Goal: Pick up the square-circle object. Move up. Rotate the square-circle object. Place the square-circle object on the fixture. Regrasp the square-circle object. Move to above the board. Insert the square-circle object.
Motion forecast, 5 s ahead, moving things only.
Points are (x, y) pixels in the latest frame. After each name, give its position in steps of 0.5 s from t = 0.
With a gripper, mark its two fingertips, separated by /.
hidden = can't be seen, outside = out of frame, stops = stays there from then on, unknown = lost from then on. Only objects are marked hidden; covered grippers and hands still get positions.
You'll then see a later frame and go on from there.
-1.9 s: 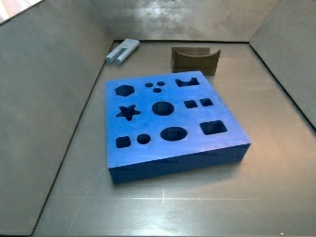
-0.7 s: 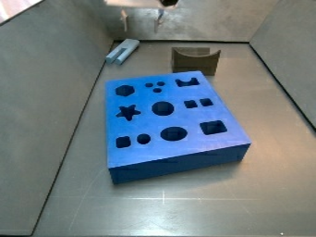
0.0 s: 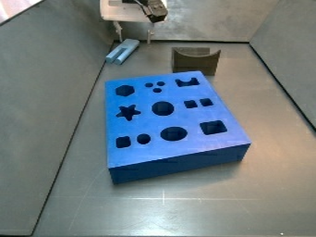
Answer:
light blue two-pronged square-circle peg: (123, 51) (123, 51) (123, 51) (123, 51) (122, 51) (123, 47) (128, 37) (130, 33) (128, 33) (125, 31) (124, 30)
gripper: (148, 43)/(125, 42) (142, 48)/(120, 46) (142, 50)/(120, 47) (135, 49)/(125, 47) (134, 49)/(124, 48) (134, 45)/(124, 44) (137, 34)/(127, 33) (147, 31)/(135, 30) (147, 31)/(136, 30) (145, 32)/(137, 29) (143, 33)/(139, 29)

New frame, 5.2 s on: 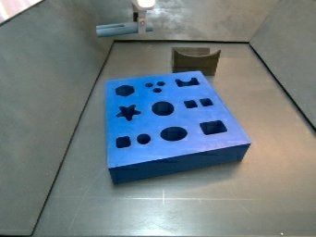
light blue two-pronged square-circle peg: (124, 29) (124, 27) (127, 26) (131, 25) (136, 25) (140, 24) (140, 29) (141, 41) (142, 50) stops
gripper: (143, 33)/(140, 29) (140, 33)/(142, 29) (138, 33)/(144, 29) (136, 32)/(145, 29) (135, 32)/(147, 30) (135, 31)/(147, 30) (134, 33)/(147, 33) (135, 49)/(147, 48) (131, 60)/(153, 60) (129, 50)/(155, 49) (127, 33)/(155, 32)

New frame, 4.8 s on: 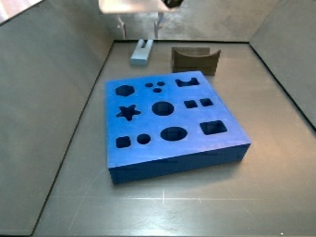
gripper: (128, 39)/(155, 38) (126, 27)/(155, 25) (128, 33)/(153, 28) (131, 34)/(150, 27) (135, 35)/(147, 26) (140, 35)/(142, 26) (145, 35)/(138, 27) (150, 34)/(133, 27) (153, 32)/(130, 29) (155, 31)/(128, 30) (154, 32)/(127, 33)

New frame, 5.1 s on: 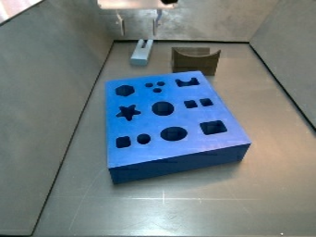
light blue two-pronged square-circle peg: (142, 52) (142, 52) (142, 47) (142, 40) (141, 32) (140, 17) (138, 0) (149, 3) (163, 9) (178, 13) (197, 6)
gripper: (154, 35)/(127, 35) (154, 50)/(128, 50) (154, 61)/(129, 60) (148, 54)/(136, 54) (148, 40)/(136, 40) (148, 22)/(135, 23) (147, 2)/(133, 2) (157, 8)/(144, 9) (173, 15)/(159, 16) (188, 20)/(173, 21) (210, 11)/(194, 13)

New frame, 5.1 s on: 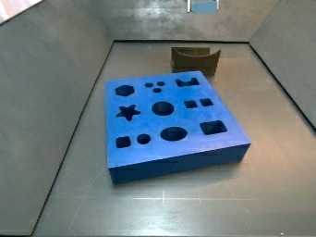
light blue two-pronged square-circle peg: (201, 4) (199, 8) (199, 13) (198, 21) (196, 43) (197, 51) stops
gripper: (212, 11)/(195, 13) (212, 10)/(196, 11) (212, 10)/(195, 9) (209, 20)/(193, 19) (206, 46)/(191, 46) (217, 42)/(184, 42) (224, 14)/(188, 15) (214, 8)/(177, 8) (190, 8)/(153, 8) (172, 33)/(138, 31) (169, 53)/(141, 45)

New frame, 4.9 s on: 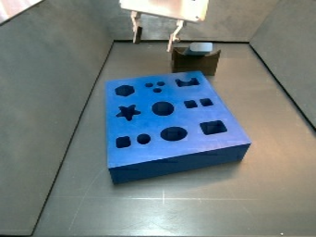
gripper: (169, 53)/(140, 46) (167, 56)/(144, 42) (164, 58)/(149, 36) (161, 57)/(154, 30) (156, 57)/(158, 25) (153, 57)/(157, 25) (154, 57)/(156, 25) (165, 56)/(165, 24) (176, 57)/(177, 24) (184, 57)/(185, 25) (191, 57)/(192, 25)

